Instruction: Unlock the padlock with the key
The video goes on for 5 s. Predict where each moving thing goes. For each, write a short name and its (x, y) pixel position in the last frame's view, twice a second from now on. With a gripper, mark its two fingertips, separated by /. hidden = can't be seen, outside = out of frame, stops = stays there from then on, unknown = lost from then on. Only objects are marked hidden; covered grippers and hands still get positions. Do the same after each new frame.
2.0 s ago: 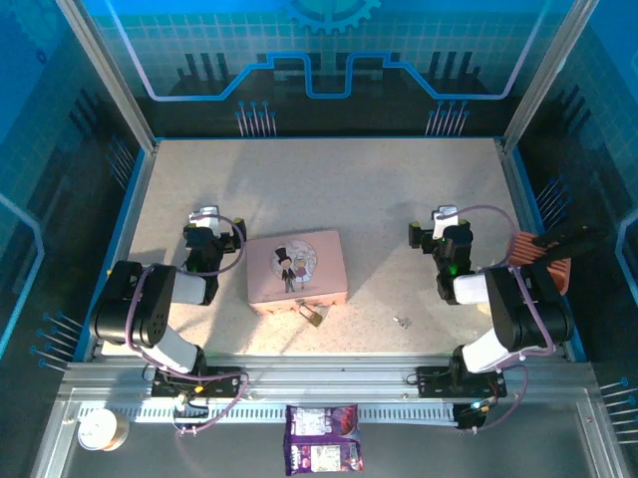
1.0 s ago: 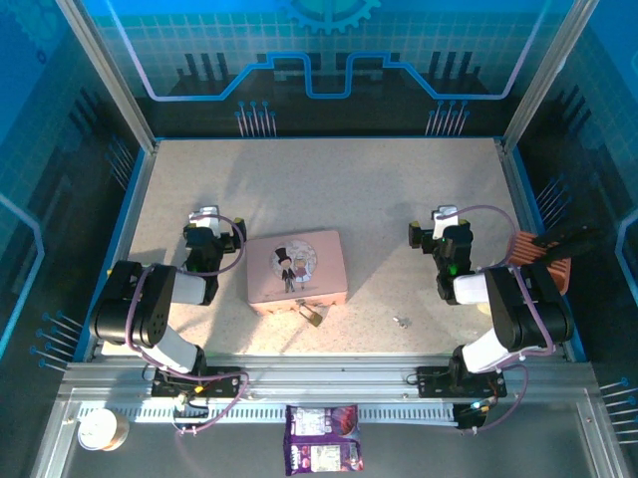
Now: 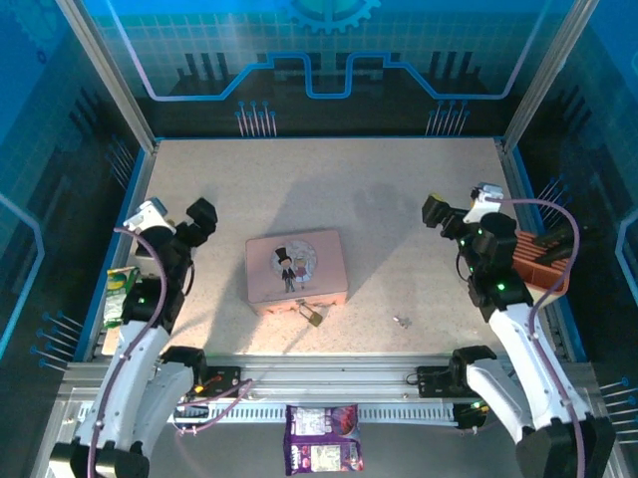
small silver key: (401, 322) (401, 322) (401, 322) hidden hidden hidden hidden (391, 317) (388, 296) (365, 288) (345, 291)
robot's left gripper: (172, 221)/(201, 201) (251, 252)/(282, 247) (276, 288)/(309, 291) (271, 289)/(304, 290) (268, 288)/(301, 288) (268, 288)/(300, 288) (269, 287)/(301, 286) (269, 286)/(302, 286) (280, 282)/(312, 282) (311, 271)/(336, 272) (319, 270)/(339, 270)
robot's right gripper: (434, 196)/(470, 202) (392, 249)/(424, 248) (378, 295)/(411, 292) (393, 317)/(413, 318) (399, 322)/(413, 323) (398, 323)/(408, 324) (402, 323)/(407, 324) (399, 319)/(400, 319) (388, 302)/(388, 302) (365, 294)/(365, 294) (348, 294)/(349, 294)

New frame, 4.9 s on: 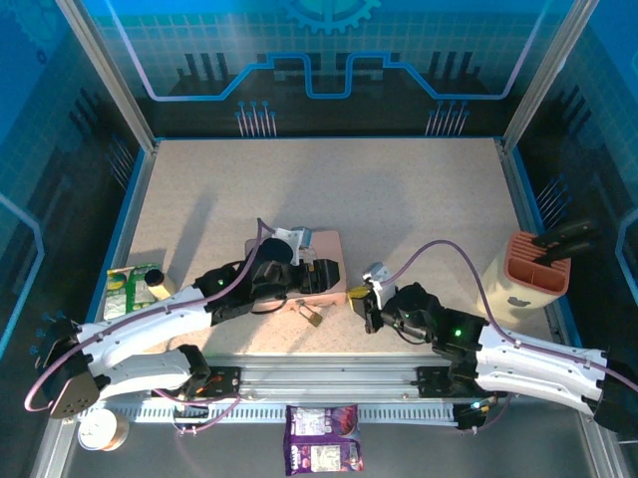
small silver key: (347, 292) (338, 290) (337, 288) (336, 286) (333, 282) (335, 271) (341, 259) stops
robot's left gripper: (318, 269)/(339, 269) (327, 273)/(341, 273) (332, 275)/(340, 275) (338, 273)/(340, 272) (335, 272)/(336, 272) (335, 254)/(335, 254) (341, 250)/(341, 250) (338, 247)/(338, 247) stops
robot's right gripper: (351, 294)/(351, 293) (342, 292)/(343, 291) (341, 289)/(342, 288) (341, 288)/(342, 288) (340, 288)/(348, 281) (344, 268)/(355, 266) (346, 256)/(351, 257) (344, 258)/(346, 258) stops

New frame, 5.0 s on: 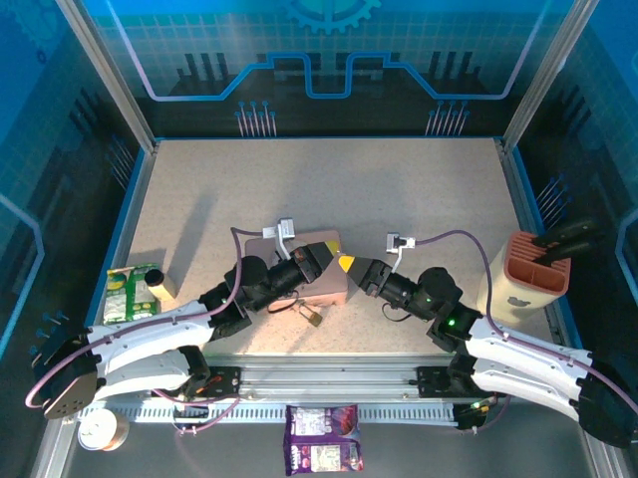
pink tin box: (296, 271) (296, 271) (296, 271) (296, 271) (296, 269) (300, 245) stops
small silver key: (341, 256) (344, 254) (362, 257) (369, 264) (369, 268) (367, 269) (366, 270) (364, 271) (362, 272) (360, 275) (359, 279)
robot's left gripper: (337, 243)/(337, 243) (331, 249)/(336, 248) (266, 257)/(298, 253) (266, 321)/(299, 320) (283, 306)/(314, 304) (298, 277)/(327, 276) (283, 282)/(315, 281) (286, 289)/(314, 289) (293, 288)/(317, 289) (296, 286)/(314, 286) (310, 287)/(317, 287)
robot's right gripper: (342, 259)/(342, 259) (347, 261)/(348, 261) (368, 263)/(368, 263) (374, 269)/(375, 269) (374, 273)/(375, 273) (373, 274)/(374, 274) (372, 275)/(373, 275) (370, 276)/(370, 275) (368, 278)/(368, 278) stops

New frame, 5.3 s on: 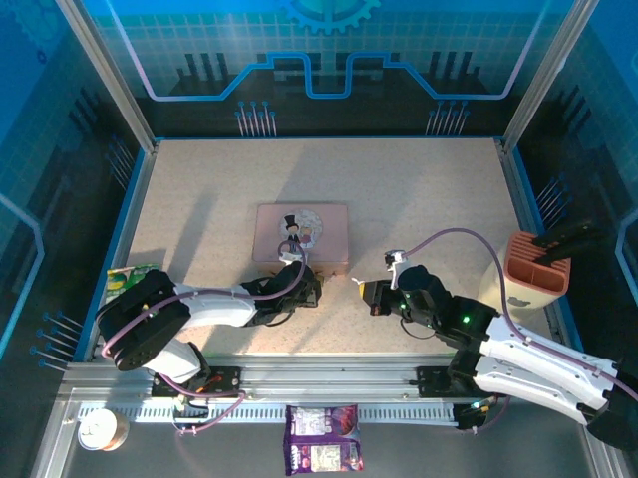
pink tin box: (301, 240) (301, 240) (301, 240) (301, 240) (301, 240) (301, 240) (301, 240) (301, 240) (303, 239) (308, 237) (314, 236)
brass padlock: (315, 278) (314, 278) (312, 280) hidden hidden hidden hidden hidden hidden hidden (328, 280)
small silver key: (358, 282) (360, 284) (359, 287) (360, 287) (361, 287) (360, 287) (360, 287) (359, 287) (360, 285) (356, 290) (352, 295)
robot's left gripper: (313, 286)/(317, 287) (321, 285)/(323, 285) (299, 290)/(312, 288) (306, 281)/(318, 278) (310, 278)/(316, 276) (296, 283)/(309, 280) (298, 282)/(310, 280) (303, 281)/(309, 280) (307, 281)/(311, 280) (324, 275)/(327, 274) (328, 272)/(329, 271)
robot's right gripper: (363, 286)/(364, 286) (365, 289)/(366, 289) (364, 290)/(365, 290) (365, 287)/(366, 287) (365, 289)/(365, 289) (364, 289)/(365, 289) (364, 289)/(365, 289) (364, 289)/(364, 289) (365, 287)/(365, 287) (365, 293)/(365, 293) (355, 298)/(355, 299)

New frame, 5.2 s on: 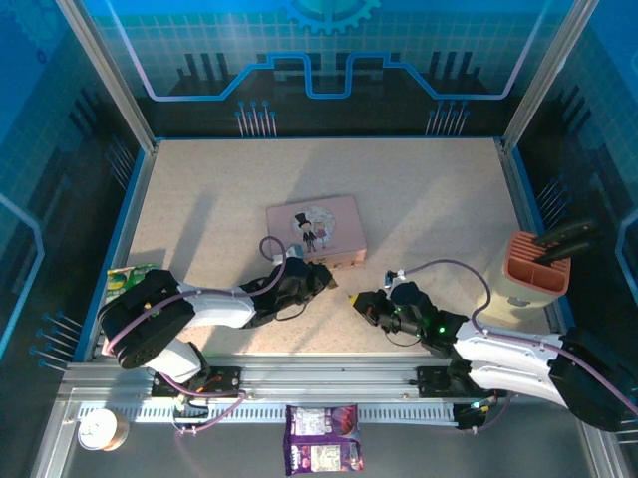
small silver key: (351, 297) (341, 300) (339, 299) (338, 300) (338, 301) (338, 301) (337, 301) (337, 301) stops
robot's right gripper: (353, 300)/(353, 301) (344, 306)/(344, 307) (341, 302)/(341, 303) (342, 304)/(342, 304) (340, 305)/(340, 305) (340, 304)/(340, 305) (337, 304)/(337, 305) (338, 305)/(339, 306) stops

